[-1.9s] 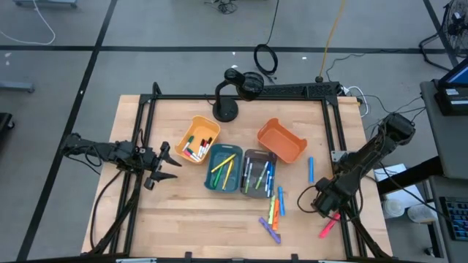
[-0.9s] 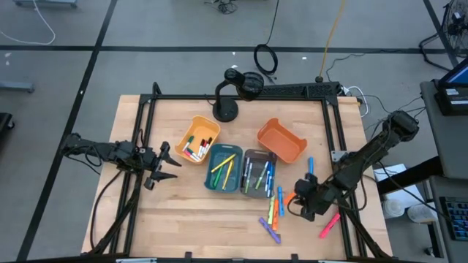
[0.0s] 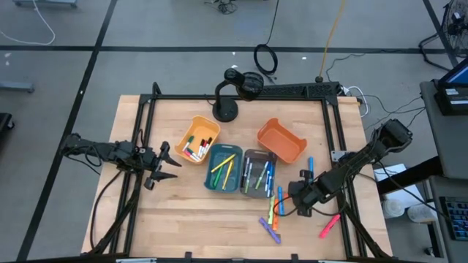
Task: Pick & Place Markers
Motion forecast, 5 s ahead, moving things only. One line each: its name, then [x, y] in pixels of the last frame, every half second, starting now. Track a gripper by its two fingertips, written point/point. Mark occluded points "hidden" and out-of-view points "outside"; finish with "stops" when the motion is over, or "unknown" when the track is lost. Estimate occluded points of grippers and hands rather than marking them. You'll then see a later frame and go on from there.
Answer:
orange marker: [293, 196] [298, 194] [292, 175] [285, 156] [279, 137] [278, 143] [278, 148] stops
robot's right gripper: [299, 196]/[300, 191] [295, 198]/[296, 196] [283, 195]/[283, 193] [267, 157]/[267, 155] [275, 139]/[277, 138] [276, 139]/[279, 136] [268, 146]/[270, 143] [296, 162]/[301, 159] [312, 169]/[317, 167] stops

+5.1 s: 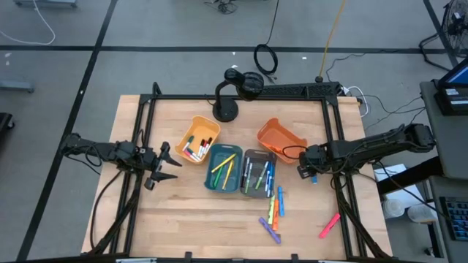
blue marker: [312, 171] [314, 180] [300, 182] [281, 168] [278, 135] [281, 123] [288, 127] [313, 131] [311, 132] [299, 134] [291, 135]
robot's right gripper: [314, 172]/[319, 170] [315, 182]/[317, 182] [299, 186]/[299, 186] [277, 174]/[277, 173] [273, 142]/[273, 140] [265, 124]/[266, 122] [286, 131]/[288, 130] [309, 121]/[310, 119] [327, 139]/[329, 137] [296, 141]/[297, 140] [288, 136]/[288, 135]

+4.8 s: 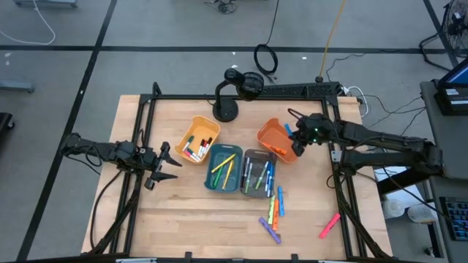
blue marker: [292, 135] [291, 135] [288, 140] [284, 148] stops
pink marker: [330, 225] [330, 225] [330, 225] [330, 225] [330, 225] [330, 225] [330, 225] [330, 225] [330, 225] [327, 221] [324, 215]
robot's right gripper: [289, 136]/[290, 134] [288, 135]/[289, 133] [288, 135]/[289, 133] [285, 141]/[288, 137] [287, 185]/[285, 183] [322, 238]/[329, 237] [331, 234]/[337, 230] [324, 230]/[330, 227] [328, 233]/[334, 230] [335, 239]/[340, 236] [337, 232]/[342, 229]

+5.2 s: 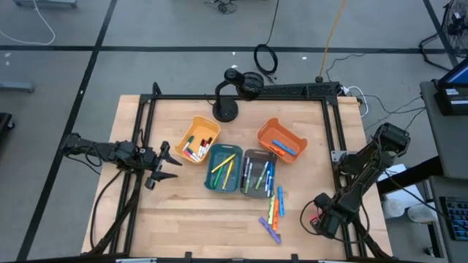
orange marker: [274, 149] [274, 149] [274, 149] [274, 149] [274, 149] [274, 149] [274, 149] [276, 151] [280, 153] stops
pink marker: [323, 213] [319, 177] [317, 150] [316, 146] [315, 150] [315, 153] [315, 153] [316, 155] [318, 158] [318, 161] [315, 167]
robot's right gripper: [329, 226]/[334, 223] [312, 226]/[315, 221] [300, 185]/[302, 181] [290, 135]/[292, 132] [299, 131]/[305, 121] [320, 145]/[326, 137] [317, 157]/[321, 151] [313, 156]/[319, 151] [315, 160]/[322, 157] [315, 163]/[319, 161] [317, 170]/[318, 170]

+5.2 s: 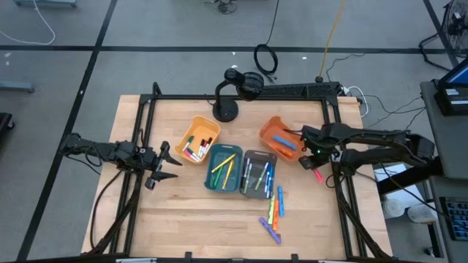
orange marker: [282, 150] [281, 145] [281, 145] [282, 145] stops
pink marker: [314, 169] [306, 167] [294, 152] [283, 142] [283, 146] hidden hidden hidden hidden hidden hidden
robot's right gripper: [313, 168]/[315, 167] [304, 164]/[305, 164] [274, 147]/[275, 145] [282, 134]/[283, 133] [284, 138]/[289, 134] [272, 162]/[274, 157] [267, 255]/[260, 247] [272, 235]/[273, 226] [271, 235]/[272, 226] [270, 234]/[270, 225] [274, 230]/[275, 224]

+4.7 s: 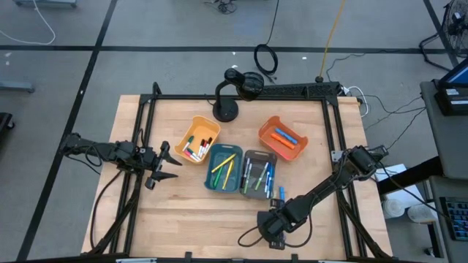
purple marker: hidden hidden hidden [279, 219] [276, 200] [278, 179] [279, 158] [280, 150] stops
second orange marker: hidden [281, 208] [287, 207] [292, 207] hidden hidden [325, 208] [328, 208] [332, 208] [332, 208] [326, 207]
second blue marker: [282, 201] [286, 201] [293, 201] [298, 201] hidden hidden [336, 202] [336, 202] [336, 202] hidden [336, 202]
robot's right gripper: [272, 232]/[273, 223] [275, 229]/[275, 225] [275, 231]/[276, 228] [274, 231]/[274, 229] [274, 187]/[275, 184] [280, 139]/[281, 137] [286, 142]/[289, 139] [300, 170]/[306, 167] [320, 206]/[327, 203] [338, 215]/[338, 215] [335, 208]/[335, 207]

